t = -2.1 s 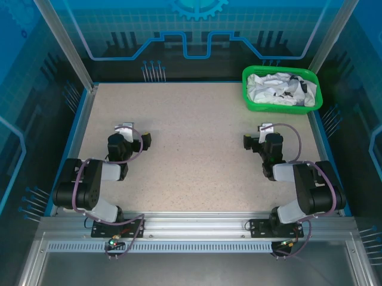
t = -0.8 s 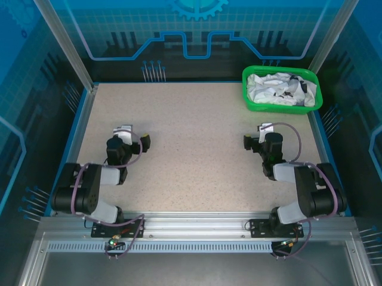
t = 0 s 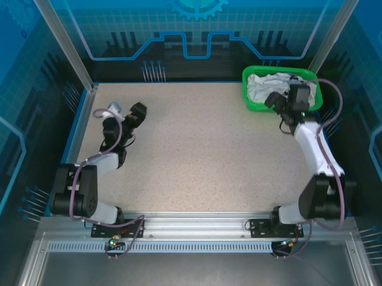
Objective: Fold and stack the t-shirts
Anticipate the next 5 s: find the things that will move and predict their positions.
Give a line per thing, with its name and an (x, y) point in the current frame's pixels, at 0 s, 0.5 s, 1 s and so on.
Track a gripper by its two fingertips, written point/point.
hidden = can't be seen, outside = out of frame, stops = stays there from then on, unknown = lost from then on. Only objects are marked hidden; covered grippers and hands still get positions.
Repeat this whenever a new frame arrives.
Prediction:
white t-shirt with black print: (281, 90) (281, 90) (281, 90) (277, 88) (261, 84) (235, 124) (215, 178) stops
robot's left gripper: (134, 114)/(143, 104) (186, 116)/(203, 117) (184, 116)/(202, 117) (184, 116)/(202, 117) (188, 115)/(206, 119) (160, 106)/(181, 106) (151, 144)/(171, 139) (187, 179)/(203, 181) (197, 178)/(200, 179) (194, 162)/(198, 162) (221, 180)/(231, 181)
robot's right gripper: (272, 100)/(290, 112) (265, 88)/(281, 95) (272, 97)/(273, 97) (274, 83)/(274, 83) (268, 44)/(269, 44) (244, 44)/(245, 44) (222, 112)/(236, 113) (234, 170)/(247, 172) (225, 179)/(231, 180) (229, 174)/(230, 174) (241, 172)/(242, 173)

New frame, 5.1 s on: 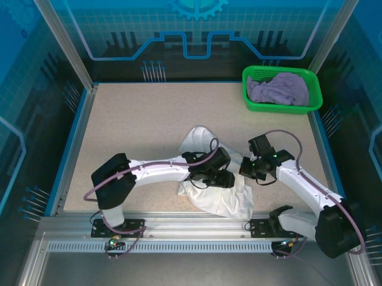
white t-shirt with black print: (215, 175) (215, 175) (215, 175) (212, 141) (200, 106) (184, 105) (177, 100) (178, 77) (175, 102) (171, 127) (171, 127)
robot's left gripper: (220, 183)/(231, 184) (212, 174)/(224, 173) (218, 173)/(218, 173) (198, 113)/(198, 113) (141, 45)/(141, 45) (127, 55)/(127, 54) (132, 46)/(132, 46) (150, 57)/(152, 57) (125, 124)/(140, 119) (146, 146)/(156, 139) (143, 153)/(153, 145)
robot's right gripper: (242, 172)/(243, 172) (245, 171)/(245, 171) (245, 171)/(245, 171) (239, 125)/(239, 125) (269, 67)/(269, 67) (276, 82)/(277, 83) (240, 61)/(241, 62) (239, 66)/(247, 71) (248, 113)/(261, 121) (187, 124)/(201, 123) (166, 139)/(177, 136)

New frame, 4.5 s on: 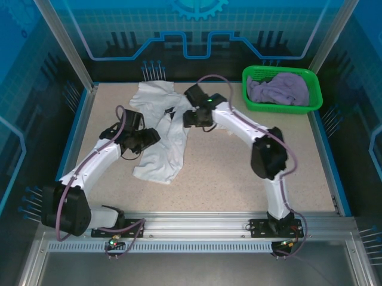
white t-shirt with black print: (171, 127) (171, 127) (174, 131) (178, 138) (181, 144) (181, 144) (181, 144) (181, 144) (182, 144) (183, 144) (186, 145)
robot's left gripper: (145, 145)/(156, 139) (143, 153)/(154, 145) (145, 155)/(153, 146) (144, 156)/(152, 147) (144, 155)/(155, 144) (161, 129)/(176, 124) (170, 132)/(181, 127) (176, 132)/(176, 132) (164, 131)/(167, 129) (174, 132)/(186, 128) (178, 132)/(188, 131)
robot's right gripper: (188, 124)/(202, 123) (166, 139)/(176, 136) (176, 140)/(177, 140) (192, 144)/(192, 144) (213, 175)/(225, 178) (211, 137)/(222, 140) (191, 141)/(200, 140) (196, 144)/(197, 144) (201, 140)/(201, 140) (218, 144)/(218, 144) (245, 164)/(245, 164)

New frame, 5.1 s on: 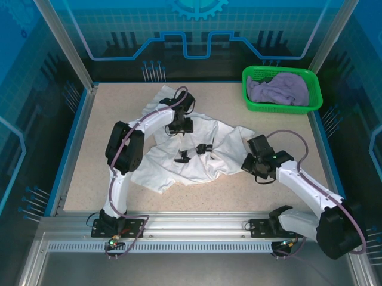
white t-shirt with black print: (187, 145) (188, 145) (188, 145) (186, 144) (185, 143) (185, 144) (187, 145) (187, 145) (187, 145) (187, 145) (184, 137)
robot's left gripper: (178, 132)/(188, 132) (178, 128)/(188, 129) (177, 130)/(184, 132) (177, 133)/(177, 133) (130, 128)/(131, 128) (116, 149)/(128, 136) (136, 172)/(147, 166) (133, 185)/(144, 178) (127, 179)/(136, 171) (129, 178)/(135, 173) (134, 162)/(134, 162)
robot's right gripper: (249, 167)/(249, 167) (251, 171)/(251, 171) (252, 170)/(252, 170) (252, 169)/(253, 169) (255, 164)/(255, 164) (253, 167)/(262, 172) (263, 167)/(273, 174) (263, 173)/(269, 179) (263, 175)/(268, 179) (266, 176)/(267, 176) (264, 162)/(264, 162)

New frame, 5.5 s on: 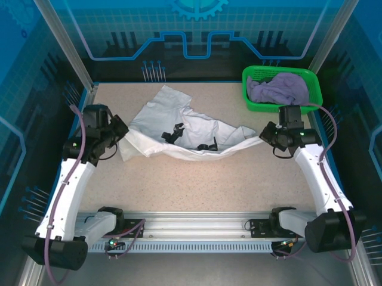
white t-shirt with black print: (181, 130) (182, 133) (181, 127) (179, 92) (181, 111) (185, 139) (187, 142) stops
robot's left gripper: (123, 127)/(123, 126) (118, 129)/(119, 129) (132, 139)/(132, 139) (115, 28)/(115, 28) (117, 115)/(120, 113) (114, 147)/(122, 140) (141, 122)/(152, 116) (149, 133)/(160, 131) (148, 144)/(158, 143) (153, 144)/(154, 144) (136, 145)/(137, 144)
robot's right gripper: (266, 136)/(266, 136) (265, 136)/(266, 136) (248, 141)/(248, 141) (233, 60)/(234, 60) (247, 105)/(247, 105) (251, 159)/(257, 162) (245, 140)/(255, 144) (233, 137)/(241, 140) (230, 140)/(239, 143) stops

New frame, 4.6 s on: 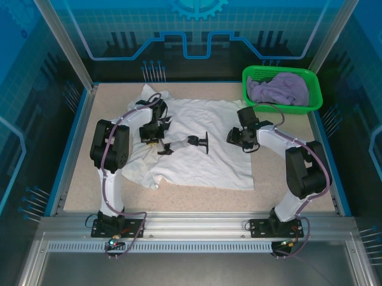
white t-shirt with black print: (187, 142) (186, 142) (184, 142) (182, 141) (181, 141) (181, 141) (178, 139) (176, 136) stops
robot's left gripper: (151, 144)/(153, 144) (131, 146)/(133, 145) (114, 149)/(117, 148) (101, 151)/(112, 147) (127, 112)/(134, 109) (144, 118)/(148, 116) (137, 115)/(141, 112) (125, 108)/(134, 101) (121, 100)/(135, 90) (115, 154)/(126, 141) (115, 159)/(125, 147)
robot's right gripper: (230, 140)/(238, 143) (232, 142)/(240, 145) (231, 142)/(239, 145) (231, 142)/(239, 146) (233, 136)/(241, 139) (218, 112)/(223, 113) (213, 110)/(219, 111) (204, 103)/(214, 106) (204, 105)/(218, 106) (224, 159)/(236, 160) (225, 156)/(237, 158)

